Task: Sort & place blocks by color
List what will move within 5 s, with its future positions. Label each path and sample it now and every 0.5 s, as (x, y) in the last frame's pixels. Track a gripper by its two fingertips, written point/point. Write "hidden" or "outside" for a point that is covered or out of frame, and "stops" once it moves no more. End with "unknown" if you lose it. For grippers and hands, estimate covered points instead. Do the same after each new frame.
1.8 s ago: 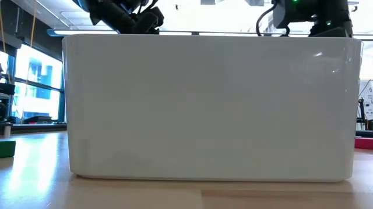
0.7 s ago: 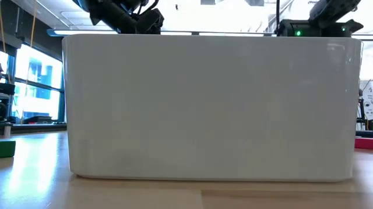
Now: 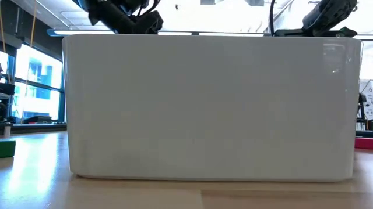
green block: hidden hidden hidden hidden (206, 1) (198, 11) hidden hidden hidden hidden hidden
left gripper: (147, 74)/(161, 71) (141, 74)/(156, 71) (134, 74)/(150, 71) (124, 74)/(140, 72) (112, 74)/(129, 73) (96, 81)/(115, 80) stops
right gripper: (315, 140)/(332, 140) (290, 112)/(307, 112) (264, 84)/(282, 84) (237, 45)/(253, 44) (209, 3)/(223, 0) (197, 22)/(210, 9) (213, 75)/(230, 70) (220, 93)/(239, 89) (227, 111)/(247, 109) (233, 125)/(254, 125) (227, 118)/(259, 118)

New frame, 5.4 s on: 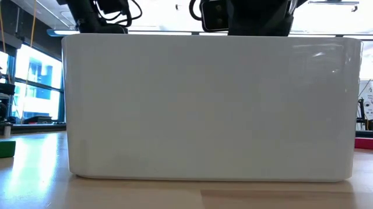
left gripper: (96, 84)/(115, 83) (91, 87)/(110, 86) (86, 89)/(105, 89) (83, 102)/(104, 102) (86, 116)/(110, 116) (92, 128)/(117, 128) (97, 135)/(115, 135) (99, 138)/(114, 138) (99, 136)/(114, 136) (102, 122)/(117, 122) (109, 103)/(124, 102)
right gripper: (227, 93)/(259, 93) (213, 81)/(239, 82) (198, 69)/(220, 71) (189, 68)/(209, 70) (187, 69)/(206, 72) (186, 70)/(205, 72) (186, 70)/(205, 72) (186, 70)/(205, 72) (186, 70)/(205, 72) (185, 69)/(204, 71) (178, 54)/(199, 58)

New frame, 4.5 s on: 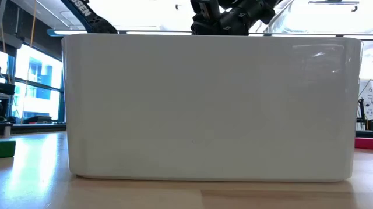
left gripper: (102, 122)/(117, 122) (109, 103)/(124, 102) (121, 88)/(136, 86) (134, 81)/(149, 78) (139, 95)/(153, 92) (143, 108)/(158, 105) (146, 122)/(160, 119) (149, 131)/(163, 128) (144, 131)/(168, 128) (143, 121)/(167, 118) (145, 93)/(168, 91)
right gripper: (185, 69)/(204, 71) (178, 54)/(199, 58) (179, 50)/(200, 55) (184, 57)/(203, 61) (188, 64)/(206, 68) (193, 71)/(209, 75) (195, 75)/(211, 79) (195, 75)/(211, 79) (198, 73)/(214, 75) (207, 69)/(225, 72) (219, 67)/(239, 69)

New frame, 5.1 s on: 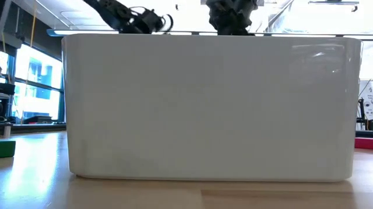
left gripper: (146, 87)/(168, 84) (146, 71)/(166, 68) (146, 64)/(166, 62) (148, 57)/(167, 55) (150, 53)/(167, 50) (146, 53)/(162, 51) (146, 53)/(162, 51) (146, 53)/(162, 51) (146, 53)/(162, 51) (139, 59)/(156, 56) (127, 70)/(146, 67)
right gripper: (221, 67)/(242, 68) (242, 73)/(263, 73) (258, 81)/(283, 81) (268, 89)/(295, 89) (274, 100)/(303, 100) (283, 110)/(312, 110) (285, 109)/(314, 109) (288, 108)/(317, 108) (290, 114)/(314, 114) (294, 119)/(312, 119) (294, 102)/(312, 102)

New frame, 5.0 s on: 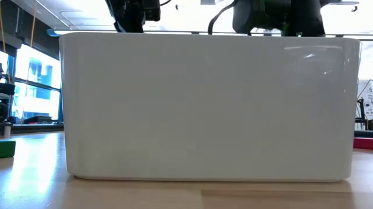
left gripper: (127, 70)/(146, 67) (128, 75)/(147, 73) (129, 80)/(148, 77) (129, 81)/(148, 77) (129, 81)/(147, 78) (128, 80)/(146, 77) (125, 74)/(144, 71) (116, 65)/(137, 64) (102, 61)/(125, 61) (97, 61)/(120, 61) outside
right gripper: (294, 102)/(312, 102) (283, 81)/(298, 82) (239, 73)/(254, 75) (199, 56)/(213, 61) (177, 48)/(191, 54) (187, 65)/(201, 70) (202, 92)/(217, 95) (203, 105)/(220, 108) (201, 107)/(224, 110) (201, 105)/(224, 108) (198, 93)/(221, 95)

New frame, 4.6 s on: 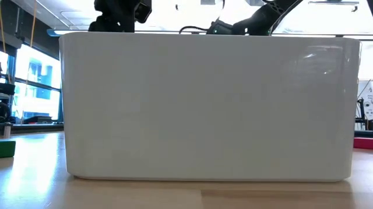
green block: (5, 149) (5, 149) (5, 149) (5, 149) (5, 149) (5, 149) (5, 149) (7, 142) (28, 92) (90, 0) hidden
left gripper: (96, 61)/(119, 61) outside outside outside outside outside outside outside (0, 113)/(13, 109) outside outside
right gripper: (201, 105)/(224, 107) (197, 90)/(221, 93) (193, 75)/(217, 78) (189, 61)/(213, 63) (188, 55)/(209, 57) (187, 50)/(204, 52) (188, 47)/(204, 50) (190, 46)/(206, 49) (194, 49)/(210, 51) (207, 61)/(224, 62) (224, 73)/(241, 74)

